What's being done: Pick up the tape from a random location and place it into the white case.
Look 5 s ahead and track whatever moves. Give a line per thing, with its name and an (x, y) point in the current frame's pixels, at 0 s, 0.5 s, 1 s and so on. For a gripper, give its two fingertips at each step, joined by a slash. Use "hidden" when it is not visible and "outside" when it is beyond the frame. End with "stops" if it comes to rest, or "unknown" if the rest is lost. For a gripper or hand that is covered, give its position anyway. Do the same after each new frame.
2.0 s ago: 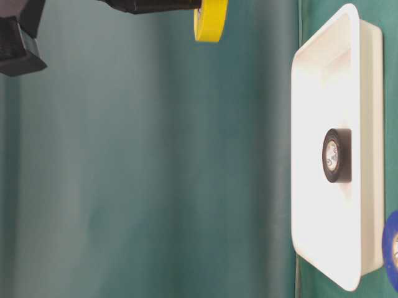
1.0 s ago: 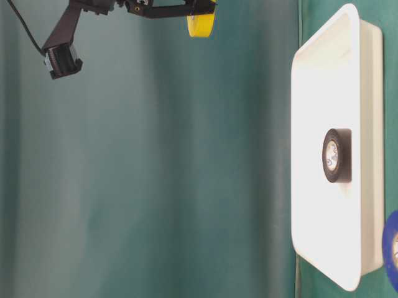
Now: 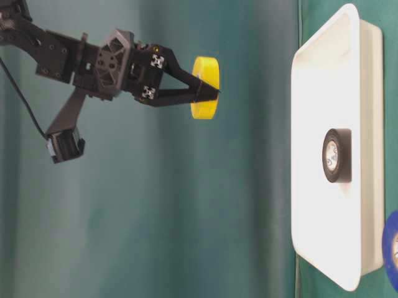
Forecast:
yellow tape roll: (205, 88) (208, 88) (208, 88) (212, 89) (258, 88) (314, 94) (321, 90) (338, 89) stops
right gripper: (219, 94)/(215, 91) (222, 95)/(218, 92) (222, 95)/(218, 92) (226, 95)/(222, 92) (276, 93)/(271, 92) (335, 99)/(329, 97) (343, 95)/(336, 94) (351, 94)/(333, 93) (308, 94)/(295, 93) (247, 91)/(241, 91) (255, 101)/(246, 99)

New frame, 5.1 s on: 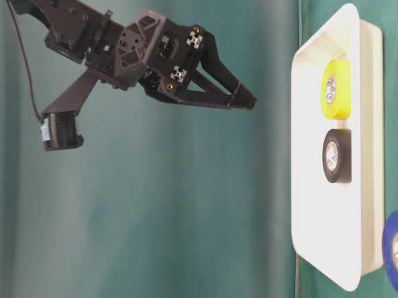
right gripper: (256, 104)/(248, 101) (235, 101)/(214, 106) (164, 37)/(153, 50) outside outside outside outside outside outside outside outside
left gripper: outside outside outside outside outside outside outside outside outside (140, 297)/(136, 293) (177, 297)/(174, 290)

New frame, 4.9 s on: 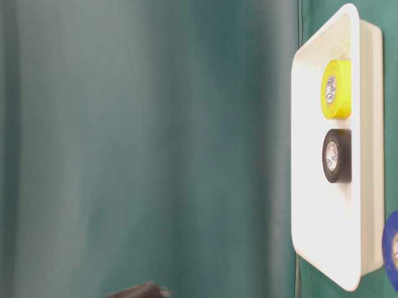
left gripper: (165, 297)/(162, 291) (242, 297)/(240, 284) (260, 297)/(258, 285) (278, 297)/(276, 285) (304, 297)/(303, 285) (363, 297)/(363, 283) (397, 297)/(397, 282) outside outside outside (352, 297)/(351, 293)

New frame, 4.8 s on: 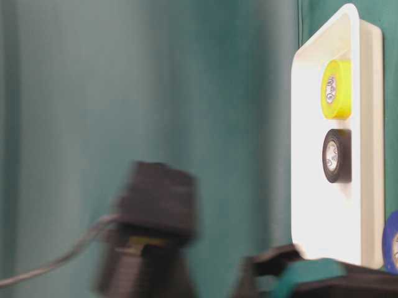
red tape roll: hidden (244, 297) (146, 297) (120, 297) (128, 283) (138, 265) (155, 231) (162, 216) (171, 218) (173, 220) (173, 219)
left gripper: (397, 297)/(397, 295) (285, 297)/(283, 290) (164, 297)/(161, 289) (139, 297)/(137, 290) (142, 280)/(140, 269) (146, 257)/(144, 243) (160, 228)/(157, 218) (169, 219)/(166, 213) (177, 221)/(175, 216) (180, 223)/(178, 218) (180, 223)/(178, 218)

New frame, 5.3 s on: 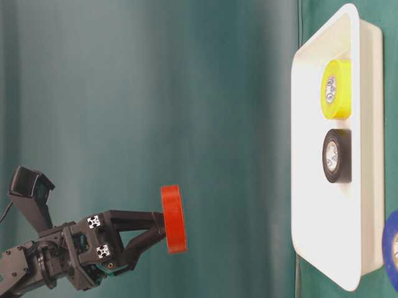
red tape roll: (173, 219) (203, 220) (265, 221) (293, 225) (311, 227) (318, 225) (332, 221) (339, 217) stops
left gripper: (180, 223)/(178, 218) (211, 223)/(207, 218) (274, 223)/(270, 220) (304, 229)/(299, 225) (322, 231)/(316, 227) (319, 228)/(313, 224) (316, 223)/(308, 219) (304, 216)/(295, 213) (277, 209)/(270, 205) (269, 206)/(260, 200) (275, 202)/(257, 193)

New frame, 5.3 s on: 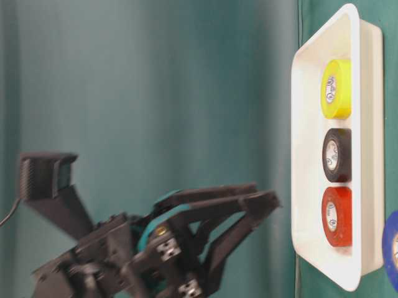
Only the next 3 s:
left gripper: (279, 201)/(256, 189) (164, 256)/(160, 233) outside outside outside outside outside

